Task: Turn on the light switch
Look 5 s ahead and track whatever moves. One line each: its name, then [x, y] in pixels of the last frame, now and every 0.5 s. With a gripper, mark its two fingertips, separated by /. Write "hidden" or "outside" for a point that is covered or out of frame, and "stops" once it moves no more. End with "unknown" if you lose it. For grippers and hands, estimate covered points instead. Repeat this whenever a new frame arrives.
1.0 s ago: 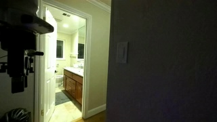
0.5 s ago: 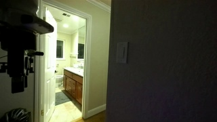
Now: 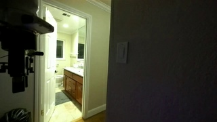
gripper: [19, 92]/[23, 88] [47, 87]/[42, 83] [81, 81]/[71, 79] [90, 80]/[79, 78] [90, 80]/[79, 78] [99, 76]/[88, 75] [112, 68]/[103, 68] [116, 57]/[114, 57] [119, 53]/[118, 53] [122, 53]/[122, 53] [122, 53]/[122, 53]

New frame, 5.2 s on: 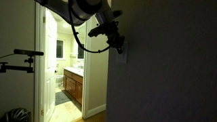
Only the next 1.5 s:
gripper: [121, 53]/[121, 53] [107, 62]/[107, 62] [96, 67]/[95, 67] [88, 74]/[82, 73]

